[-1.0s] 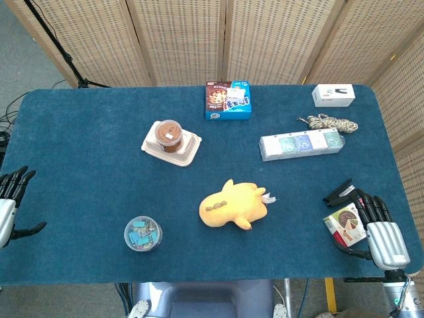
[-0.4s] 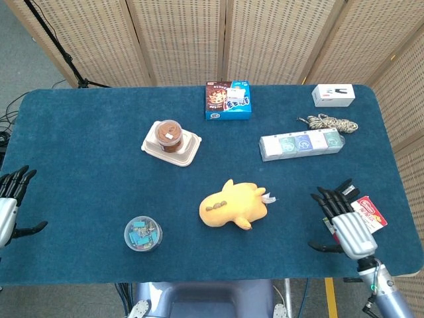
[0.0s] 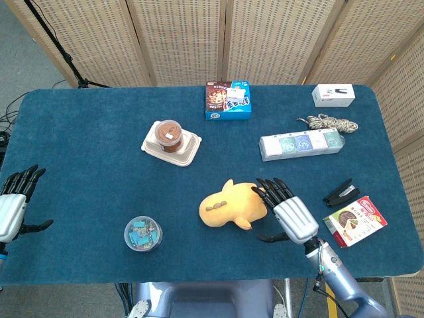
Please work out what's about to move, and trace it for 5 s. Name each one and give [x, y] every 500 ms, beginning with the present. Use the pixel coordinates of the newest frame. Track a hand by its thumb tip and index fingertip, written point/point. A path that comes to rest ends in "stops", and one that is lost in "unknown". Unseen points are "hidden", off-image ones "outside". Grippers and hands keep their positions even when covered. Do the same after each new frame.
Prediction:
yellow plush toy: [235, 205] [235, 205] [235, 205] [235, 205] [237, 204] [250, 202] [242, 205] [238, 205] [238, 205] [241, 205] [245, 203]
left robot hand: [54, 221]/[46, 169] [56, 218]/[47, 166] [49, 217]/[37, 164] [29, 211]/[15, 157] [31, 210]/[17, 156] [32, 211]/[19, 156] [31, 210]/[17, 156] [30, 210]/[15, 156] [31, 209]/[17, 156] stops
right robot hand: [258, 237]/[251, 187] [219, 244]/[209, 196] [185, 231]/[176, 185] [180, 224]/[172, 180] [193, 216]/[190, 173] [220, 211]/[225, 167] [206, 222]/[207, 178] [187, 221]/[193, 179] [176, 227]/[180, 184] [190, 215]/[197, 177] [209, 201]/[218, 165]

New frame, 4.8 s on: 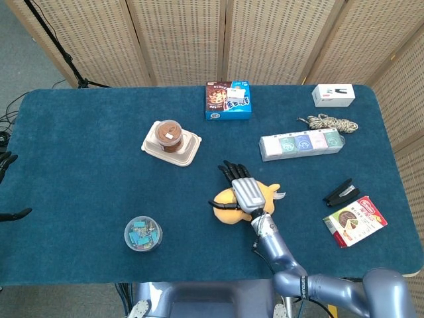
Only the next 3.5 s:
right robot hand: [208, 201]/[218, 166] [209, 201]/[219, 164] [192, 212]/[197, 172] [176, 221]/[178, 178] [180, 217]/[184, 176] [209, 197]/[218, 161] [223, 189]/[233, 156] [213, 190]/[222, 152]

